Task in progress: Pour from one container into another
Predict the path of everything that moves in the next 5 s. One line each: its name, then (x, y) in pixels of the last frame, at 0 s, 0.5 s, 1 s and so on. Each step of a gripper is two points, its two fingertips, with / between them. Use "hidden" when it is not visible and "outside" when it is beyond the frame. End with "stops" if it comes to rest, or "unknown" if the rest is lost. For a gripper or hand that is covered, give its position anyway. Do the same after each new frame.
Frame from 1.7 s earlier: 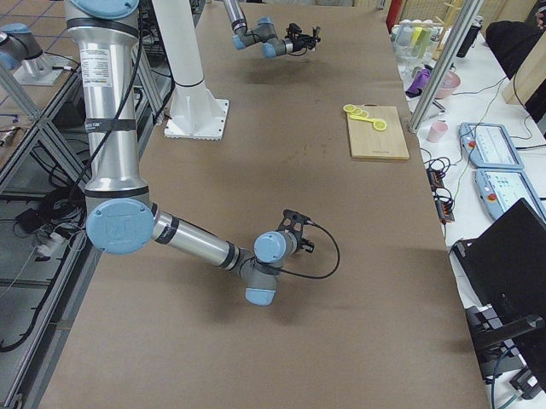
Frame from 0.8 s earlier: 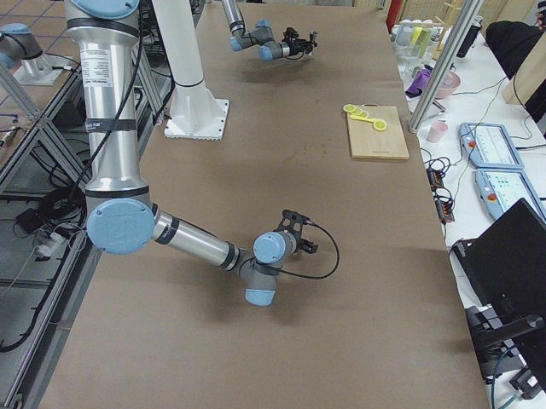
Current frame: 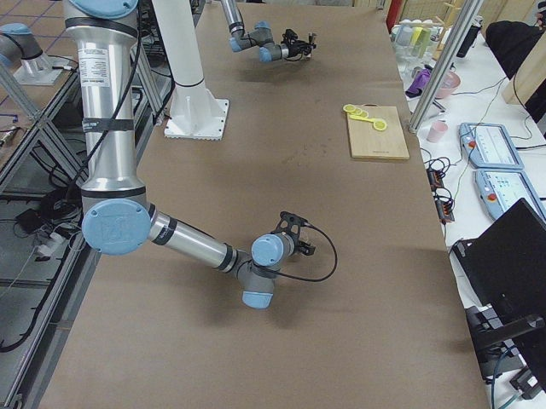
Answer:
robot's left gripper: (316, 44)/(318, 46) (315, 44)/(318, 47) (314, 44)/(319, 48) (311, 42)/(319, 49) (311, 40)/(319, 47) (310, 33)/(318, 41) (309, 27)/(317, 34) (311, 19)/(318, 29) (313, 21)/(318, 34) (317, 33)/(316, 47) (315, 46)/(308, 59)
robot's right gripper: (287, 237)/(309, 246) (283, 242)/(305, 252) (273, 254)/(295, 268) (268, 270)/(286, 292) (256, 285)/(267, 312) (263, 276)/(267, 306) (271, 260)/(272, 288) (272, 255)/(275, 283) stops

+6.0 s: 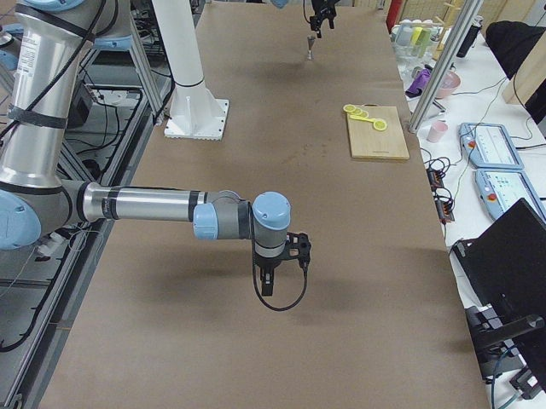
robot's left gripper: (333, 30)/(321, 39) (340, 16)/(328, 23) (338, 2)/(327, 9) outside/(319, 2) outside outside outside outside stops
robot's right gripper: (266, 263)/(267, 292) (268, 263)/(269, 291) (268, 263)/(269, 291) (268, 263)/(268, 291) (268, 262)/(269, 290) (268, 263)/(269, 291) (270, 260)/(272, 288) (271, 259)/(273, 286) (271, 255)/(274, 282) stops

